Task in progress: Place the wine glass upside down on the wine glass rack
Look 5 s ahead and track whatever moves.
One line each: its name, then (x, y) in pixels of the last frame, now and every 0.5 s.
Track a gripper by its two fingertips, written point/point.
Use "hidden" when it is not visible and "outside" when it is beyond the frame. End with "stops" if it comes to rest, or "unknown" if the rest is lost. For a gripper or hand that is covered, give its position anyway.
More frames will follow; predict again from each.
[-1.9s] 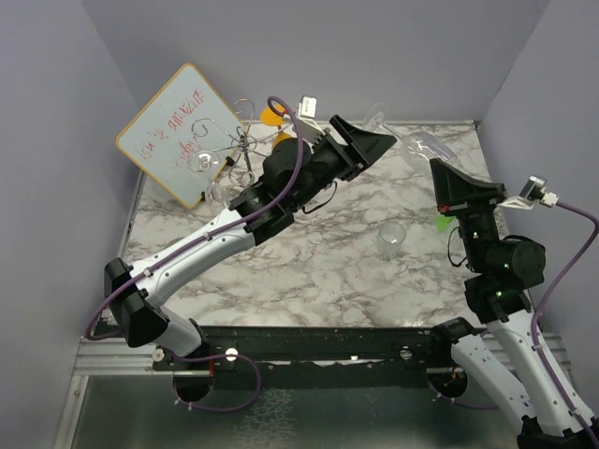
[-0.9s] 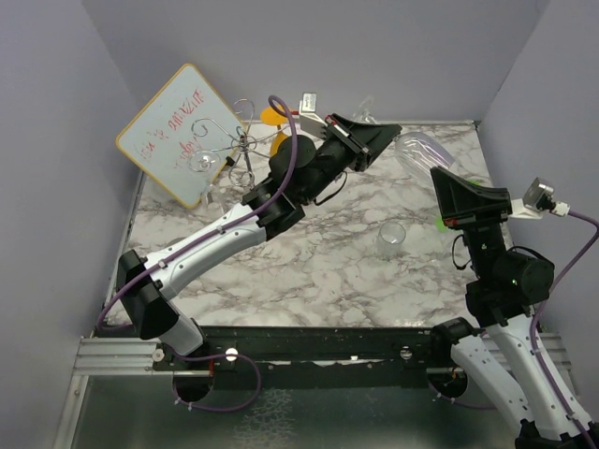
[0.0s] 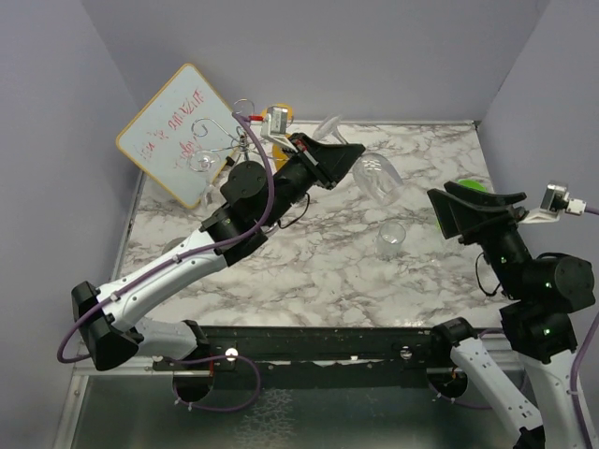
clear stemmed wine glass: (368, 168) (349, 187) (329, 206) (335, 204) (337, 204) (335, 204) (335, 204) (323, 209) (259, 230) (249, 224) (252, 215)
robot's left gripper: (362, 146)/(362, 146) (351, 182)/(351, 182) (339, 202)/(339, 202) (349, 203)/(349, 203) (350, 201)/(352, 205) (342, 199)/(349, 210) (346, 203)/(347, 205) (338, 211)/(338, 211) (271, 219)/(271, 219) (229, 219)/(229, 219) (261, 215)/(261, 215)
robot's right gripper: (431, 187)/(446, 180) (381, 182)/(392, 169) (367, 178)/(367, 178) (356, 185)/(356, 188) (353, 191)/(353, 191) (353, 190)/(353, 190) (352, 190)/(352, 190) (354, 185)/(351, 200) (351, 188)/(349, 204) stops

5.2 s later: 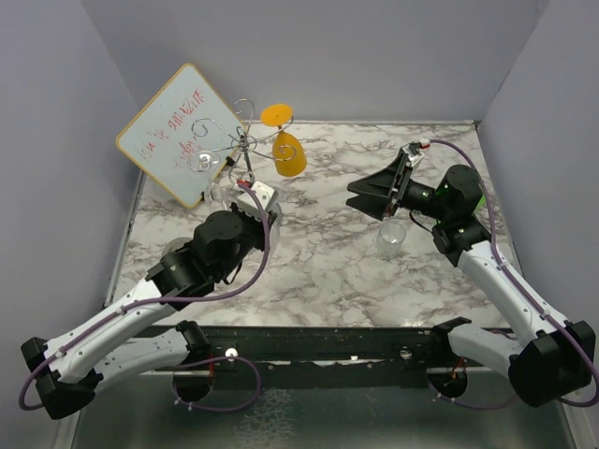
clear stemmed wine glass: (253, 211) (256, 203) (255, 196) (254, 193) (252, 190) (249, 189) (242, 189) (236, 190) stops
robot's left gripper: (274, 213)/(274, 213) (268, 191)/(268, 191) (265, 188)/(265, 188) (260, 185)/(260, 185) (256, 183)/(256, 183) (253, 183)/(253, 183) (246, 184)/(246, 184) (239, 182)/(239, 182) stops
robot's right gripper: (349, 186)/(347, 200) (348, 185)/(346, 199) (341, 175)/(342, 186) (314, 154)/(316, 164) (286, 149)/(290, 157) (283, 152)/(285, 156) (281, 154)/(283, 158) (281, 157)/(284, 162) (277, 159)/(281, 166) (269, 162)/(272, 167) (270, 162)/(270, 163)

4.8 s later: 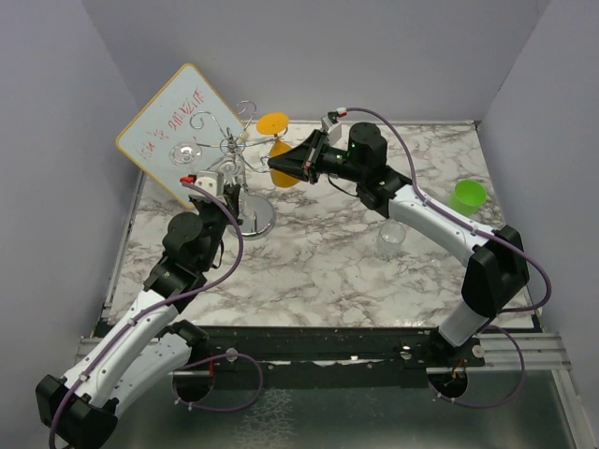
clear stemmed wine glass: (233, 190) (233, 190) (240, 193) (227, 194) (218, 194) (220, 199) (225, 194) stops
robot's left gripper: (236, 183)/(236, 183) (236, 186)/(236, 186) (247, 189)/(247, 189) (240, 186)/(240, 186) (219, 179)/(219, 179) (224, 191)/(224, 191) (238, 191)/(238, 191) (223, 191)/(242, 195) (198, 199)/(235, 203) (183, 212)/(218, 223) (225, 179)/(258, 196)
robot's right gripper: (270, 163)/(270, 163) (272, 162)/(272, 162) (285, 165)/(286, 165) (280, 163)/(280, 163) (275, 155)/(275, 155) (274, 156)/(275, 156) (276, 153)/(277, 155) (274, 149)/(280, 159) (290, 156)/(298, 168) (340, 190)/(364, 194) (377, 226)/(401, 226)

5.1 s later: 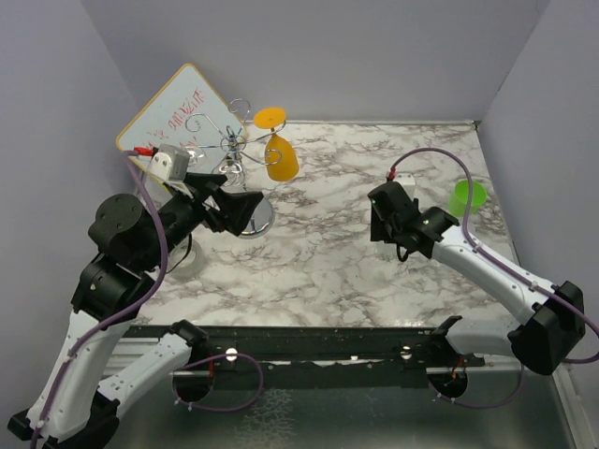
ribbed clear goblet: (390, 239) (390, 239) (384, 226) (366, 196) (360, 193) (353, 192) (348, 191) (346, 190) (344, 188) (338, 184) (336, 179)
robot's left gripper: (230, 177)/(263, 193) (244, 168)/(275, 182) (257, 172)/(284, 183) (280, 173)/(302, 177) (316, 189)/(337, 196) (318, 188)/(332, 193) (318, 183)/(321, 184) (318, 183)/(321, 185) (319, 182)/(319, 182) (312, 170)/(312, 170) (308, 165)/(308, 165)
robot's right gripper: (378, 230)/(400, 230) (376, 234)/(382, 233) (373, 223)/(373, 223) (371, 193)/(372, 193) (374, 188)/(374, 189) (366, 187)/(366, 187) (357, 184)/(357, 185) (353, 186)/(353, 186) (355, 187)/(355, 187) (343, 182)/(345, 186) (352, 189)/(352, 191)

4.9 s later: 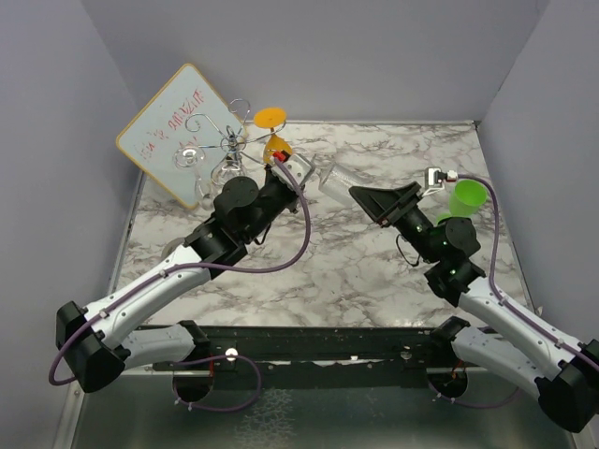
ribbed clear goblet: (337, 181) (332, 173) (328, 178) (328, 186) (326, 191) (326, 191) (323, 191) (316, 181) (304, 167) (294, 159) (284, 163)
robot's left gripper: (310, 168)/(310, 168) (305, 159)/(305, 159) (305, 163)/(305, 163) (309, 173)/(309, 173) (310, 177)/(310, 177) (306, 170)/(313, 182) (275, 142)/(308, 178) (253, 120)/(293, 143) (249, 119)/(290, 137) (243, 118)/(286, 134) (242, 118)/(285, 134)
robot's right gripper: (351, 188)/(351, 190) (358, 195)/(359, 196) (355, 185)/(375, 170) (325, 213)/(339, 187) (320, 217)/(329, 197) (320, 218)/(328, 198) (318, 216)/(327, 196) (300, 195)/(313, 174) (289, 182)/(304, 165) (275, 174)/(289, 157) (265, 179)/(277, 162)

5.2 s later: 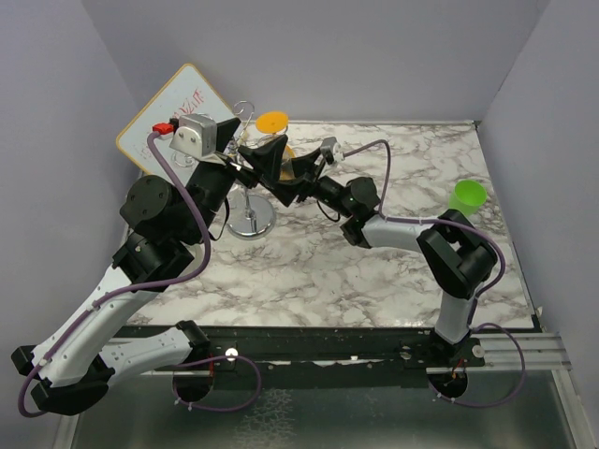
ribbed clear goblet: (280, 166) (274, 169) (272, 172) (275, 173) (277, 173) (275, 173) (271, 175) stops
robot's left gripper: (242, 119)/(285, 135) (241, 121)/(284, 136) (239, 121)/(283, 136) (237, 124)/(280, 138) (233, 124)/(276, 138) (232, 126)/(276, 140) (232, 127)/(275, 141) (236, 136)/(278, 153) (250, 165)/(284, 195) (261, 178)/(293, 205) (267, 178)/(299, 204)
robot's right gripper: (262, 182)/(272, 164) (255, 187)/(263, 168) (256, 200)/(260, 180) (262, 200)/(268, 180) (264, 191)/(273, 174) (262, 196)/(273, 174) (266, 197)/(278, 172) (297, 202)/(316, 177) (377, 153)/(415, 154) (421, 150)/(455, 160) (452, 176)/(471, 185)

